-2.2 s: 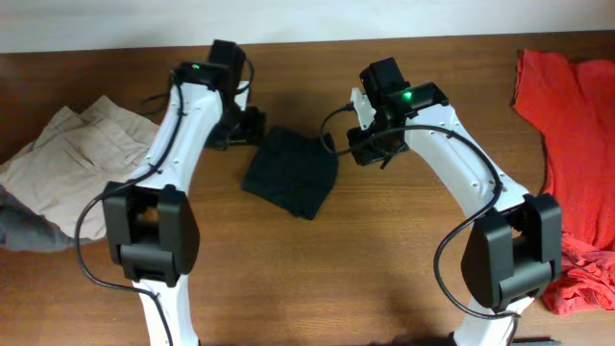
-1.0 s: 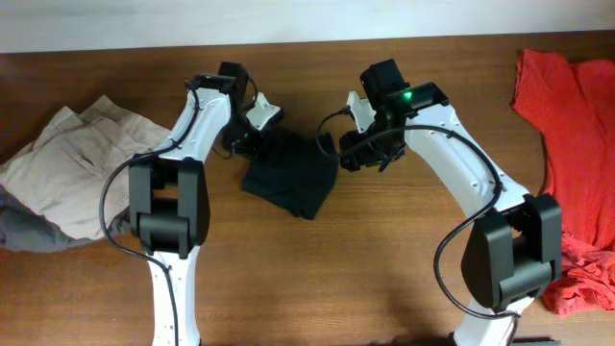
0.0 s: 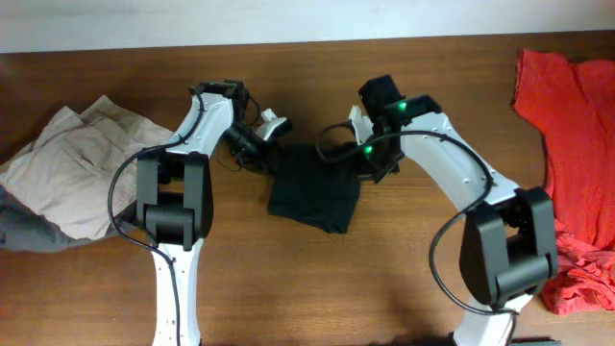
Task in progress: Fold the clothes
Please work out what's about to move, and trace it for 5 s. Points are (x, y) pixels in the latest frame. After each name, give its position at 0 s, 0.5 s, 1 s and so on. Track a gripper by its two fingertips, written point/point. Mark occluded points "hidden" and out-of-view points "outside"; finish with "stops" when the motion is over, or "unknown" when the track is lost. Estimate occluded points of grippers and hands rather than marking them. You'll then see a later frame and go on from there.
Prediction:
dark folded garment: (313, 187) (312, 188) (312, 188) (291, 168) (269, 148) (214, 114) (117, 105) (53, 156) (53, 184) (52, 191) (50, 198)
robot's left gripper: (286, 175)/(293, 176) (277, 179)/(296, 178) (281, 179)/(303, 179) (305, 191)/(310, 192) (285, 181)/(287, 181) (221, 103)/(224, 103) (87, 111)/(90, 109) (59, 174)/(60, 171) (63, 219)/(67, 204) outside/(12, 160) (17, 195)/(39, 162)
robot's right gripper: (348, 178)/(350, 178) (348, 202)/(348, 202) (348, 205)/(348, 205) (348, 205)/(348, 205) (359, 188)/(360, 189) (374, 165)/(374, 165) (375, 170)/(376, 170) stops

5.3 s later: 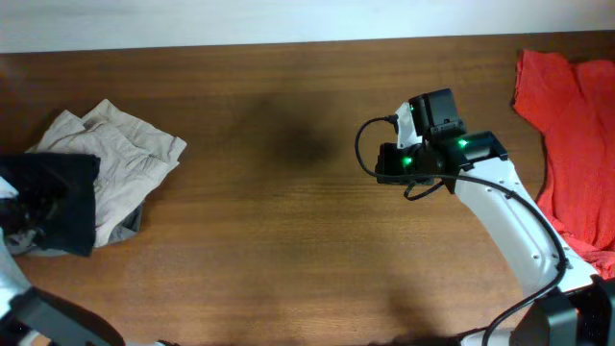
robot's left gripper: (54, 229)/(79, 187) (65, 247)/(92, 204) (44, 259)/(79, 216) (84, 236)/(92, 223) (88, 241)/(97, 207) (58, 293)/(88, 246) (63, 281)/(89, 238) (78, 268)/(92, 242) (50, 255)/(68, 205) (69, 230)/(71, 196) (78, 242)/(74, 191)

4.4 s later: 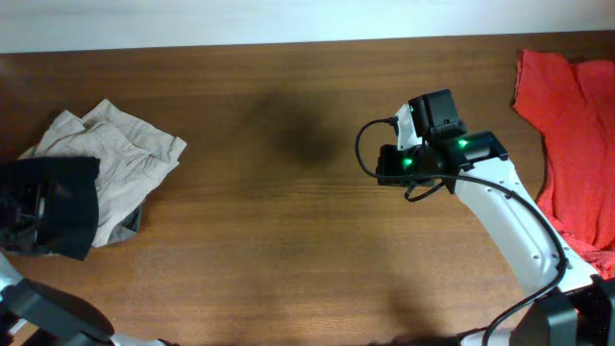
robot's left gripper: (66, 238)/(71, 194) (77, 233)/(75, 201) (63, 228)/(63, 188) (76, 178)/(76, 178) (80, 172)/(110, 170) (55, 232)/(137, 224) (70, 256)/(148, 249) (82, 283)/(157, 276) stops
robot's right gripper: (378, 172)/(379, 172) (379, 174)/(379, 174) (379, 174)/(379, 174) (383, 182)/(383, 182) (402, 152)/(418, 147) (411, 182)/(465, 159) (411, 191)/(464, 169) (412, 208)/(464, 188) (424, 193)/(481, 167) (428, 204)/(486, 181) (411, 234)/(461, 215)

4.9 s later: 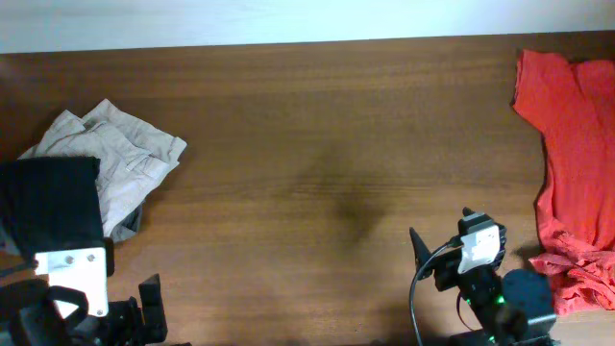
robot's left gripper: (82, 283)/(157, 276) (82, 284)/(157, 276) (82, 284)/(157, 276) (82, 284)/(157, 276) (82, 284)/(157, 276) (66, 239)/(145, 232) (117, 242)/(180, 239) (138, 247)/(194, 244) (158, 243)/(210, 245) (160, 233)/(212, 236) (160, 233)/(212, 236)
robot's right gripper: (413, 230)/(463, 211) (405, 240)/(451, 223) stops

